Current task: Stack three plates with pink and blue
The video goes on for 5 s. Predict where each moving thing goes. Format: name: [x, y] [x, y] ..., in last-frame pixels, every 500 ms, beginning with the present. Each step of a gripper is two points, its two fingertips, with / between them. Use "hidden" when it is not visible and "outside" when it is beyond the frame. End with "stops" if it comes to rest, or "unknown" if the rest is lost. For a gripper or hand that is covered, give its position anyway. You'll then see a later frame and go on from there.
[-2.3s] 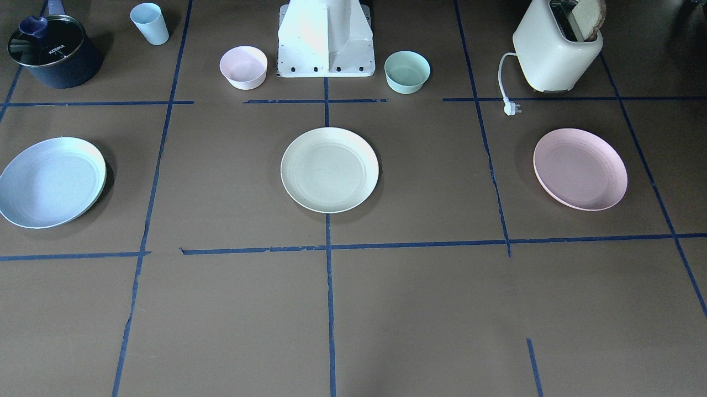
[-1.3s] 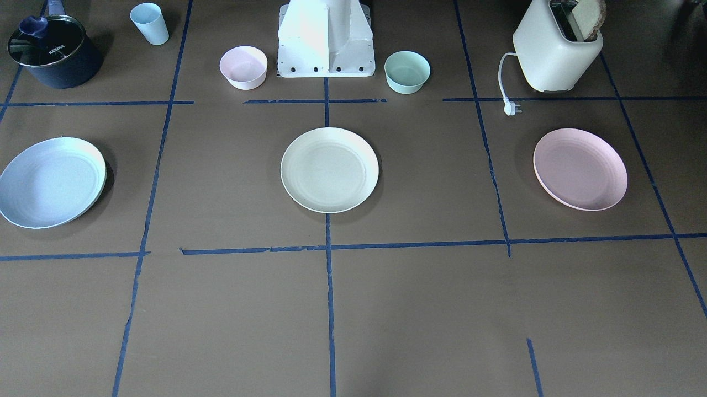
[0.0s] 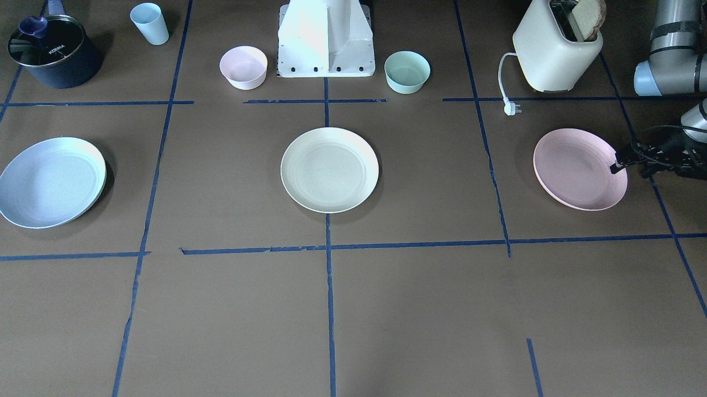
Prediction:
pink plate: [580, 169] [572, 169] [562, 170] [492, 178] [421, 179] [348, 168] [335, 165] [329, 168] stops
robot's left gripper: [636, 178]/[606, 173] [619, 178]/[610, 177] [600, 174]/[599, 174] [554, 184]/[553, 184] [460, 180]/[459, 180] [389, 165]/[388, 165] [373, 157]/[371, 157] [371, 158]/[367, 158] [410, 166]/[380, 165] [542, 175]/[502, 166] [704, 133]/[663, 124]

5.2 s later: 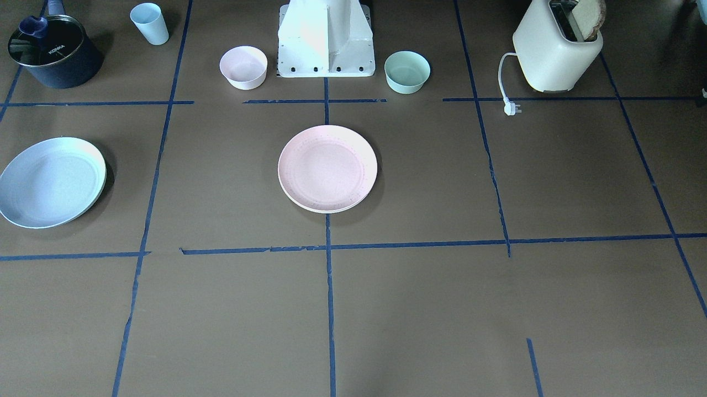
light blue plate: [51, 182] [52, 182] [54, 182] [61, 183] [94, 190] [144, 188] [212, 177] [280, 166] [324, 160] [326, 164] [327, 168]
robot's right gripper: outside outside [2, 183]/outside outside [17, 191]/[15, 191] [88, 193]/[87, 194] [208, 175]/[206, 175] [266, 160]/[264, 160] [276, 157]/[268, 157] [259, 172]/[222, 171] [122, 204]/[70, 210]

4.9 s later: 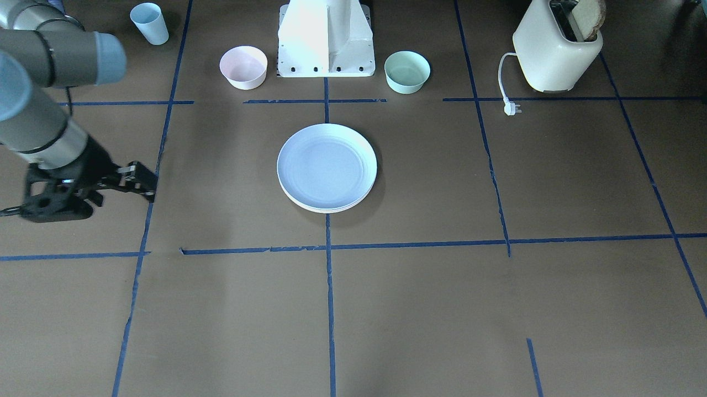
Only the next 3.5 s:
robot's right gripper: [144, 202]/[94, 206] outside outside outside stops

